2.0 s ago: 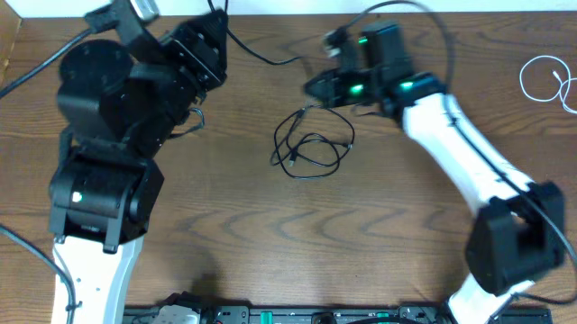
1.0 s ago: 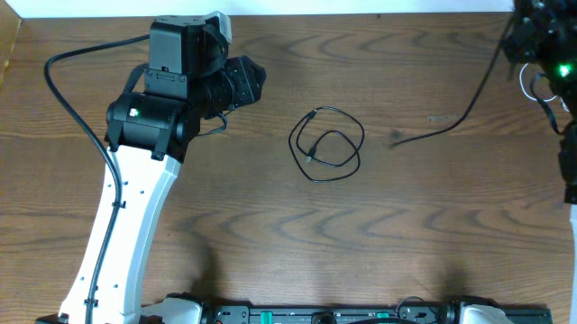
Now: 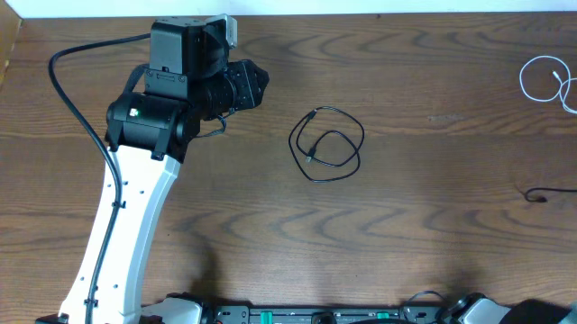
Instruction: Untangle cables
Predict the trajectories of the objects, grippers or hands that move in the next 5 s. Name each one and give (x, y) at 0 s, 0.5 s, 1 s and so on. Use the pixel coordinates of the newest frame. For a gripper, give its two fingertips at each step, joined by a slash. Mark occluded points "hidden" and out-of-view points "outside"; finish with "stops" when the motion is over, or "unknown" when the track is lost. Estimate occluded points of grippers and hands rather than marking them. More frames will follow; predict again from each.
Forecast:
long black cable: (550, 193) (559, 177) (559, 156) (559, 148) stops
looped black cable: (326, 145) (326, 145) (326, 145) (326, 145) (326, 145) (326, 145) (326, 145) (326, 145) (358, 126) (398, 102) (438, 77)
robot's left gripper: (254, 78)/(268, 76) (254, 78)/(268, 76) (254, 79)/(268, 76) (256, 83)/(270, 80) (253, 84)/(270, 82) (253, 85)/(270, 83) (252, 89)/(269, 86) stops
robot's right gripper: outside outside outside (499, 58)/(531, 80) (370, 109)/(398, 112) (347, 141)/(371, 141) (345, 146)/(358, 146) (349, 151)/(361, 151) (357, 153)/(357, 153) (376, 115)/(376, 115) (494, 18)/(494, 18)

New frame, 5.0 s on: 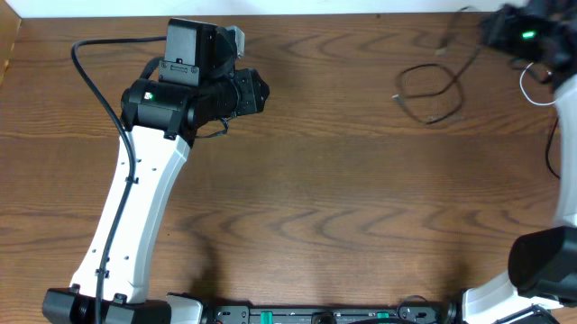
looped black cable: (438, 77) (516, 95) (532, 115) (522, 112) stops
robot's left gripper: (252, 92)/(269, 90) (252, 90)/(269, 88) (253, 84)/(270, 82) (253, 83)/(270, 81) (241, 87)/(284, 82) stops
robot's right gripper: (494, 18)/(494, 18) outside outside outside (500, 13)/(519, 21) (448, 65)/(504, 67) (457, 105)/(517, 105) (464, 95)/(528, 92) (474, 115)/(542, 111) (450, 157)/(509, 155) (435, 180)/(486, 180)

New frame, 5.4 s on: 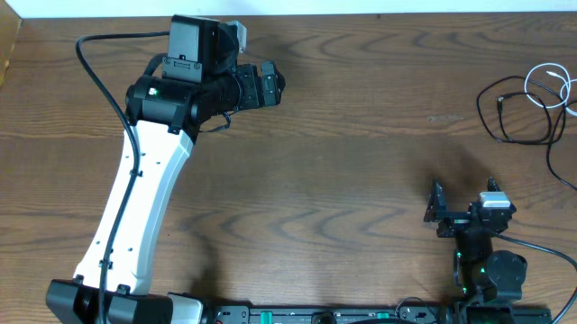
robot's left gripper: (240, 87)/(284, 82) (240, 88)/(284, 83) (218, 81)/(265, 79) (173, 101)/(225, 107) (184, 162)/(233, 173) (187, 180)/(233, 188) (180, 181)/(227, 187) stops

